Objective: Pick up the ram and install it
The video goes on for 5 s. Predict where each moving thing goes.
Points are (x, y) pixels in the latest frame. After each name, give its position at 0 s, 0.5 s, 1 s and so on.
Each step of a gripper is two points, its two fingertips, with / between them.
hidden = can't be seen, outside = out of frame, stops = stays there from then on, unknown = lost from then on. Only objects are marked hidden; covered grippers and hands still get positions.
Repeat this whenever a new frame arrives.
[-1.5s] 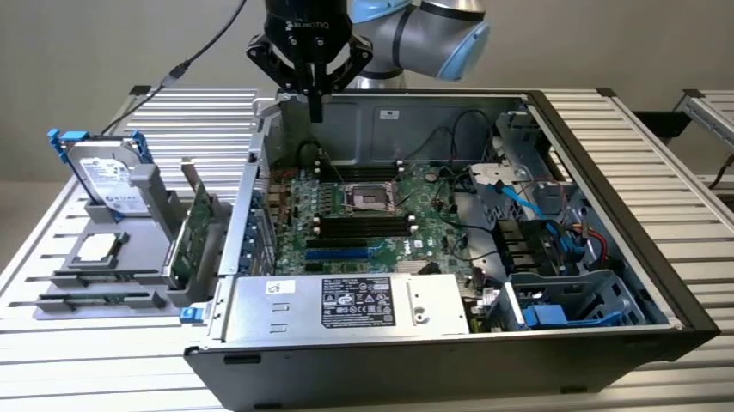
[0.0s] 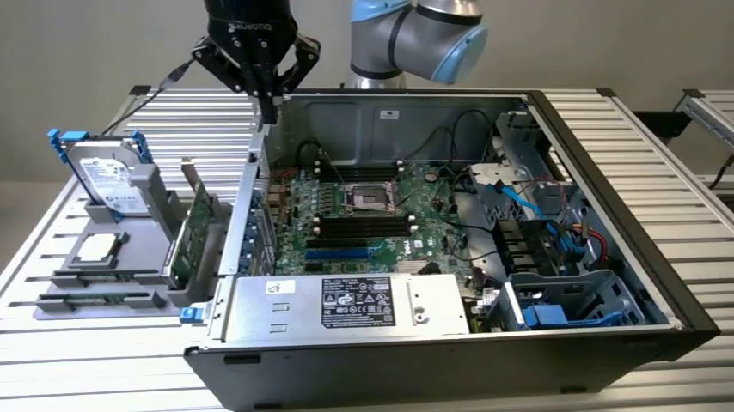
gripper: (272, 120)/(272, 120) (252, 122)/(252, 122) (233, 126)/(232, 126) (213, 130)/(213, 130) (194, 134)/(194, 134) (176, 138)/(176, 138) (162, 143)/(162, 143) (152, 149)/(151, 149) (136, 155)/(136, 155) (120, 162)/(119, 162) (104, 170)/(104, 170)

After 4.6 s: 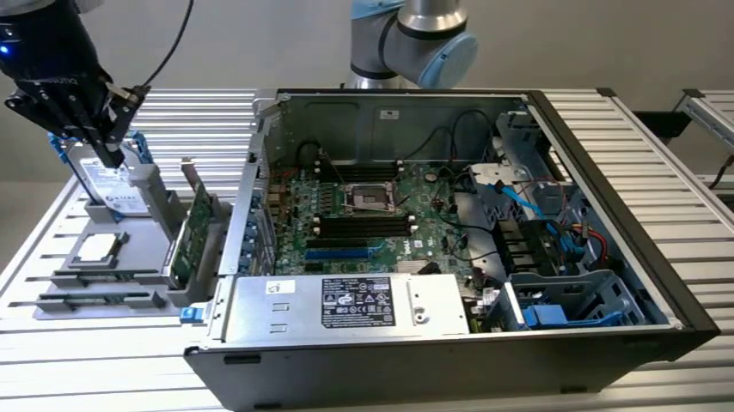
gripper: (116, 163)/(116, 163) (102, 171)/(101, 171) (89, 182)/(88, 182) (77, 193)/(76, 193) (72, 199)/(71, 199) stops

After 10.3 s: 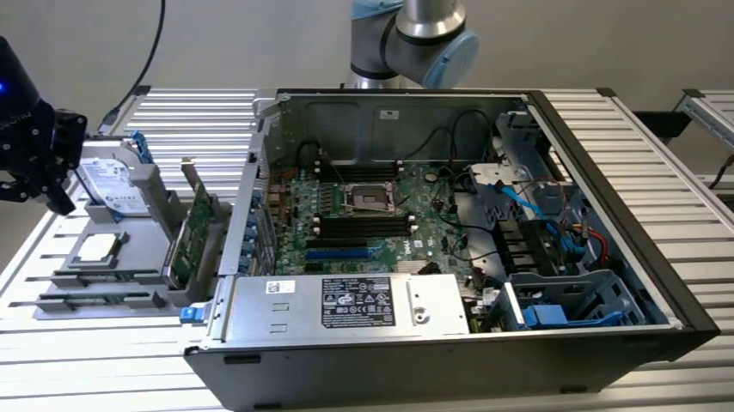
gripper: (64, 211)/(64, 212) (64, 213)/(63, 213) (63, 214)/(63, 214) (64, 216)/(64, 217) (67, 220)/(67, 220) (68, 221)/(67, 222) (71, 218)/(64, 227) (72, 221)/(62, 234) (70, 227)/(59, 241) (72, 232)/(63, 246) (76, 238)/(67, 252)

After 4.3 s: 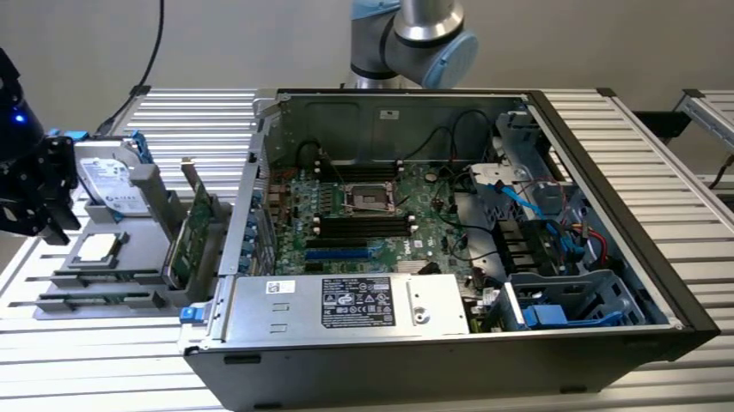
gripper: (71, 230)/(61, 244) (75, 236)/(65, 250) (78, 242)/(69, 256) (80, 249)/(72, 263) (83, 256)/(74, 270) (86, 263)/(78, 277) (90, 270)/(82, 284) (97, 276)/(89, 290) (101, 280)/(94, 294) (105, 283)/(98, 297) (109, 287)/(102, 301)

